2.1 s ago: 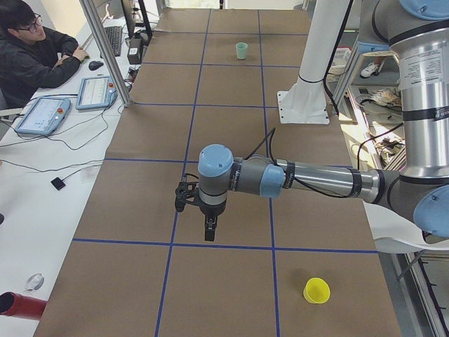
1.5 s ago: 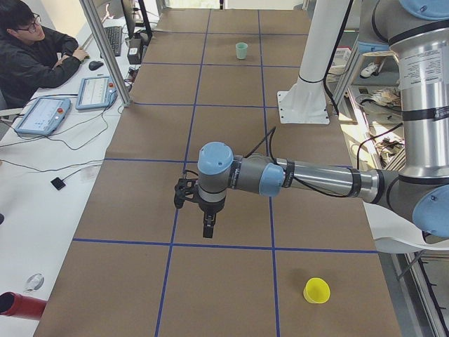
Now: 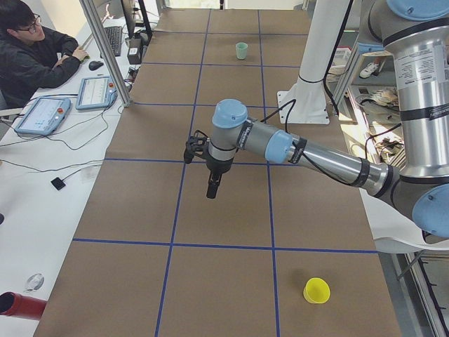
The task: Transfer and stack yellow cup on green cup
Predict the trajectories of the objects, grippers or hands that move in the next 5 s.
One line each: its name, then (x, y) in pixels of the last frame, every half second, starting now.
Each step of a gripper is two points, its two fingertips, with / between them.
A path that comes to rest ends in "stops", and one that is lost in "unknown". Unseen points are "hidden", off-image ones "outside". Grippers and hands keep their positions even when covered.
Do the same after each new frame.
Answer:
yellow cup: (316, 291) (316, 291) (316, 291) (316, 291) (316, 291) (316, 291) (317, 292) (317, 295) (317, 298) (317, 302) (316, 308)
robot's left gripper: (210, 197)/(215, 176) (247, 203)/(237, 187) (270, 212)/(252, 204) (296, 238)/(273, 238) (307, 255)/(283, 259) (321, 264)/(297, 270) (325, 277)/(301, 284) (327, 291)/(303, 298) (329, 303)/(307, 310) (337, 315)/(317, 321) (335, 317)/(315, 322)

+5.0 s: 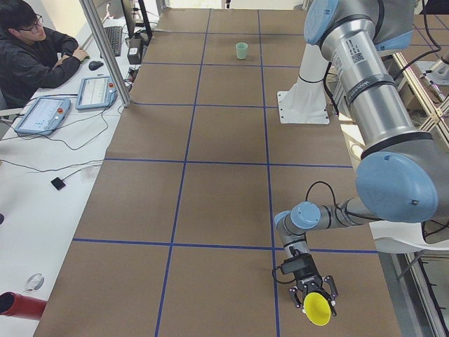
yellow cup: (316, 308) (231, 278) (197, 232) (170, 184) (160, 144) (182, 119) (201, 101) (215, 92) (229, 83) (231, 79) (231, 75)
robot's left gripper: (332, 316)/(311, 321) (253, 291)/(234, 291) (174, 247)/(162, 244) (147, 200)/(144, 190) (154, 150)/(159, 138) (176, 124)/(183, 113) (205, 105)/(212, 94) (221, 91)/(227, 81) (229, 89)/(236, 79) (231, 81)/(239, 72) (230, 80)/(238, 71)
robot's right gripper: (227, 9)/(226, 4) (227, 10)/(226, 5) (227, 11)/(226, 7) (222, 11)/(220, 7) (218, 17)/(217, 13) (208, 37)/(205, 34) (201, 55)/(200, 52) (207, 66)/(207, 63) (213, 71)/(212, 69) (218, 74)/(218, 72) (223, 73)/(223, 71)

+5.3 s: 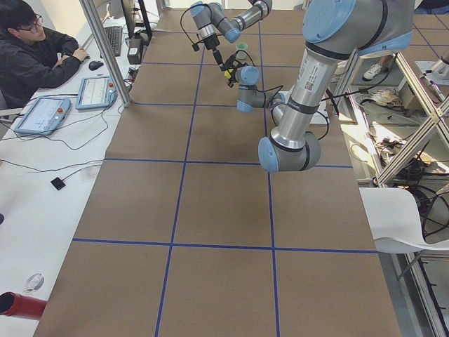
yellow cup: (231, 73) (231, 73) (231, 73) (231, 73) (230, 72) (227, 70) (208, 57) (207, 47) (221, 39) (231, 37) (239, 39)
robot's left gripper: (230, 80)/(237, 70) (230, 80)/(237, 70) (230, 80)/(237, 70) (230, 80)/(238, 70) (230, 79)/(238, 69) (228, 80)/(237, 66) (220, 83)/(229, 69) (204, 93)/(211, 79) (188, 106)/(194, 90) (183, 112)/(190, 96) (183, 113)/(190, 97)
robot's right gripper: (223, 72)/(223, 71) (226, 71)/(226, 70) (230, 73)/(230, 72) (231, 74)/(231, 74) (233, 72)/(233, 72) (228, 70)/(228, 70) (205, 56)/(205, 56) (201, 41)/(201, 41) (218, 33)/(218, 33) (233, 34)/(233, 34) (237, 35)/(237, 35)

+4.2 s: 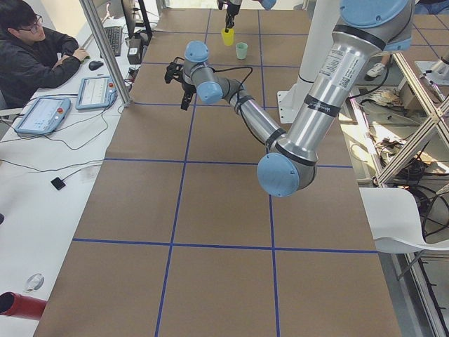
yellow cup: (227, 36) (234, 38) (239, 40) (240, 44) (241, 48) stops
robot's left gripper: (185, 109)/(192, 94) (183, 112)/(190, 97) (183, 113)/(190, 97) (183, 113)/(189, 97) (178, 116)/(185, 101) (151, 144)/(165, 130) (155, 207)/(169, 188) (171, 232)/(182, 211) (187, 244)/(196, 220) (211, 247)/(217, 222) (207, 248)/(212, 223)
robot's right gripper: (225, 33)/(225, 33) (236, 35)/(236, 34) (237, 36)/(237, 36) (238, 37)/(238, 37) (239, 39)/(237, 35) (227, 31)/(224, 23) (222, 21)/(219, 13) (223, 17)/(221, 10) (221, 14)/(220, 8) (220, 8)/(221, 3) (220, 9)/(221, 4)

